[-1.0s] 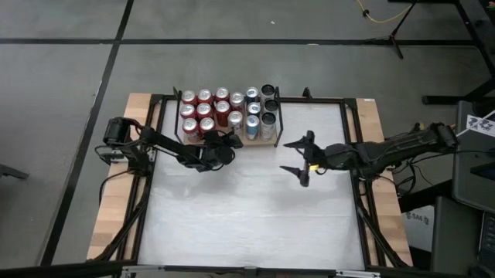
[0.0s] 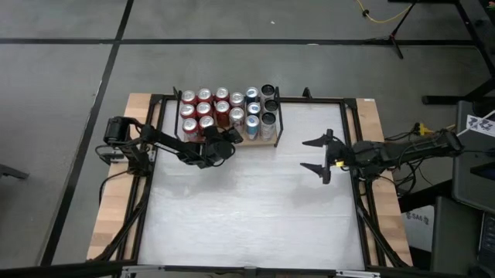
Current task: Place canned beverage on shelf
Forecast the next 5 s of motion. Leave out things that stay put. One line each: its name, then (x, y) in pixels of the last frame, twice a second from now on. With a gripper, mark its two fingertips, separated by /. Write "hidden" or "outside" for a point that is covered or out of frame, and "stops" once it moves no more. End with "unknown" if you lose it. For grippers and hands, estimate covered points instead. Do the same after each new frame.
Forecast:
robot's left gripper: (234, 127)/(234, 127) (238, 140)/(238, 140) (212, 123)/(212, 123) (190, 134)/(190, 134) (192, 142)/(192, 142) (196, 146)/(196, 146) stops
robot's right gripper: (299, 163)/(302, 144) (312, 160)/(314, 141) (321, 155)/(323, 137) (317, 156)/(320, 138) (313, 161)/(314, 144) (310, 162)/(313, 145) (310, 162)/(313, 145) (310, 163)/(313, 145) (311, 164)/(313, 146) stops

